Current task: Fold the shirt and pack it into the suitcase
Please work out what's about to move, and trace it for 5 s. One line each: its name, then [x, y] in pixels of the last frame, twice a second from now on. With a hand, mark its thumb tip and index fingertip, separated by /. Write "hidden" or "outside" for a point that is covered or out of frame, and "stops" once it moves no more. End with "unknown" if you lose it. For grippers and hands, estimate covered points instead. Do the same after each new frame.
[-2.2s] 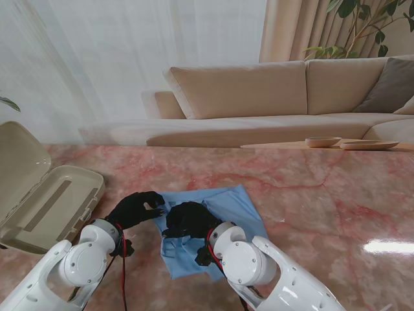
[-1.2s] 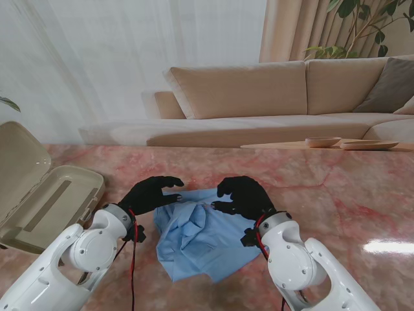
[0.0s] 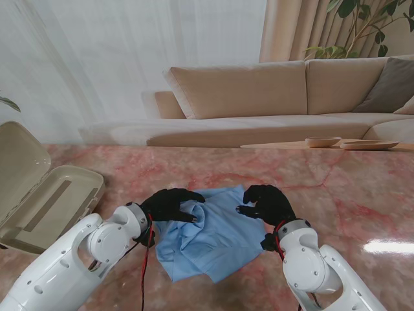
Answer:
light blue shirt: [208, 231] [208, 231] [208, 231] [207, 231] [207, 231] [207, 231] [207, 231] [207, 231] [210, 232] [217, 234] [219, 235]
left robot hand: [196, 220]/[204, 201] [183, 211]/[190, 207] [172, 200]/[177, 198] [158, 205]/[163, 204] [151, 203]/[157, 199] [149, 194]/[156, 186] [173, 207]/[177, 196] [182, 218]/[185, 208] [187, 220]/[190, 210] [194, 218]/[198, 207] [192, 207]/[195, 196]
right robot hand: [237, 209]/[245, 201] [235, 211]/[243, 203] [233, 211]/[241, 205] [233, 213]/[241, 206] [234, 214]/[242, 208] [235, 216]/[243, 211] [227, 216]/[234, 211] [218, 223]/[223, 218] [224, 229]/[230, 225] [238, 233]/[244, 229] [248, 225]/[255, 222]

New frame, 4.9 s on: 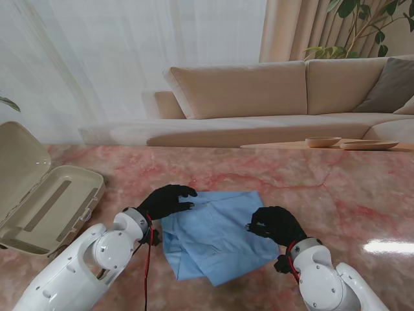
left robot hand: [193, 206]/[197, 195] [184, 212]/[188, 201] [180, 217]/[184, 206] [181, 219]/[185, 208] [182, 219]/[185, 208] [183, 218]/[187, 208] [181, 217]/[184, 206] [179, 227]/[183, 216] [182, 229]/[186, 219] [190, 225]/[193, 216] [197, 220]/[200, 213]
right robot hand: [246, 227]/[253, 224] [253, 219]/[265, 213] [257, 219]/[272, 213] [256, 222]/[271, 216] [254, 224]/[268, 218] [253, 228]/[264, 219] [254, 227]/[262, 218] [255, 226]/[261, 217] [253, 223]/[260, 213] [249, 215]/[256, 205] [243, 207]/[250, 196]

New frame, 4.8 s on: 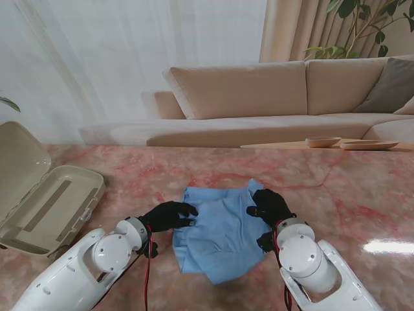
light blue shirt: [221, 231] [218, 229] [211, 229] [208, 230] [207, 232] stops
left robot hand: [194, 223]/[197, 214] [198, 220]/[201, 212] [201, 219]/[204, 210] [197, 219]/[196, 212] [190, 217]/[190, 209] [182, 213]/[184, 203] [178, 204]/[180, 193] [187, 188]/[190, 176] [197, 182]/[201, 172] [195, 191]/[200, 183] [192, 200]/[196, 193]
right robot hand: [247, 211]/[254, 200] [230, 207]/[236, 196] [204, 207]/[211, 196] [194, 215]/[200, 204] [190, 218]/[196, 208] [187, 221]/[194, 212] [187, 222]/[195, 218] [201, 231]/[207, 225] [210, 245]/[215, 238] [205, 249]/[210, 242] [205, 249]/[210, 243]

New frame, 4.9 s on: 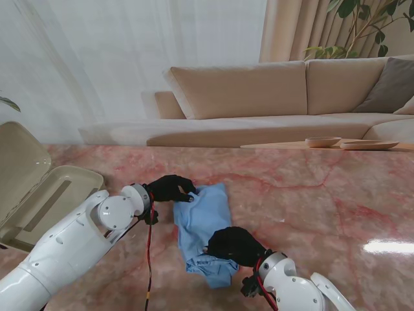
light blue shirt: [206, 234] [206, 232] [207, 231] [207, 231] [207, 231] [208, 233] [211, 238] [215, 242] [217, 246] stops
left robot hand: [193, 200]/[197, 192] [189, 202]/[194, 195] [189, 197]/[194, 190] [196, 184]/[199, 179] [200, 192]/[204, 186] [197, 206]/[202, 197] [194, 223]/[197, 213] [191, 240]/[193, 229] [191, 251]/[191, 240] [190, 252]/[190, 242] [178, 239]/[179, 231]
right robot hand: [204, 250]/[210, 244] [208, 247]/[214, 240] [216, 246]/[221, 239] [218, 256]/[220, 247] [208, 260]/[210, 252] [211, 256]/[214, 249] [222, 246]/[226, 240] [233, 236]/[237, 230] [236, 232]/[240, 225] [238, 233]/[241, 226] [243, 233]/[246, 227]

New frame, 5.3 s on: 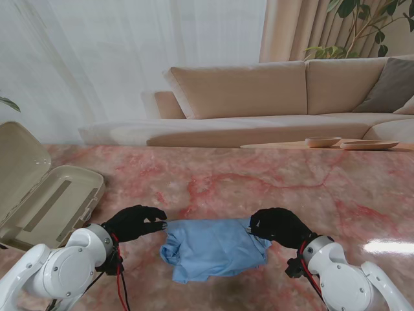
beige plastic suitcase: [34, 189] [34, 189] [34, 189] [34, 189] [34, 189] [34, 189] [34, 189] [36, 186] [46, 179] [62, 171] [92, 159]
left robot hand: [166, 225]/[166, 218] [133, 206]/[129, 193] [101, 220]/[91, 201] [80, 232]/[68, 211] [74, 236]/[62, 216] [74, 238]/[65, 219] [75, 239]/[70, 223] [76, 237]/[75, 224] [86, 231]/[85, 219] [102, 223]/[101, 212] [123, 214]/[122, 203]
right robot hand: [248, 230]/[251, 224] [250, 214]/[255, 208] [244, 215]/[249, 209] [237, 217]/[241, 211] [235, 219]/[239, 212] [235, 220]/[239, 213] [235, 220]/[239, 213] [236, 220]/[239, 214] [236, 221]/[240, 214] stops

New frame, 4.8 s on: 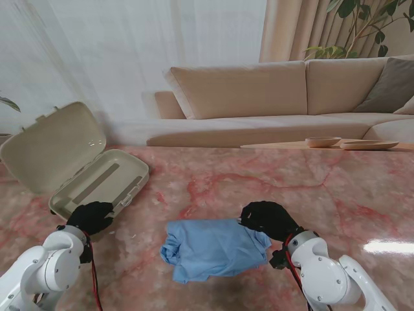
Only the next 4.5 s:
beige plastic suitcase: [74, 165] [110, 155] [136, 150] [159, 147] [178, 145] [195, 144] [203, 144] [209, 144] stops
left robot hand: [113, 218]/[113, 207] [133, 210]/[133, 199] [149, 206]/[150, 195] [163, 202]/[165, 192] [174, 199]/[176, 190] [183, 197]/[185, 189] [189, 196]/[191, 188] [193, 195]/[195, 188] stops
right robot hand: [238, 221]/[242, 214] [240, 221]/[244, 215] [242, 221]/[245, 215] [243, 221]/[247, 215] [244, 221]/[248, 215] [245, 221]/[250, 216] [247, 221]/[252, 216] stops

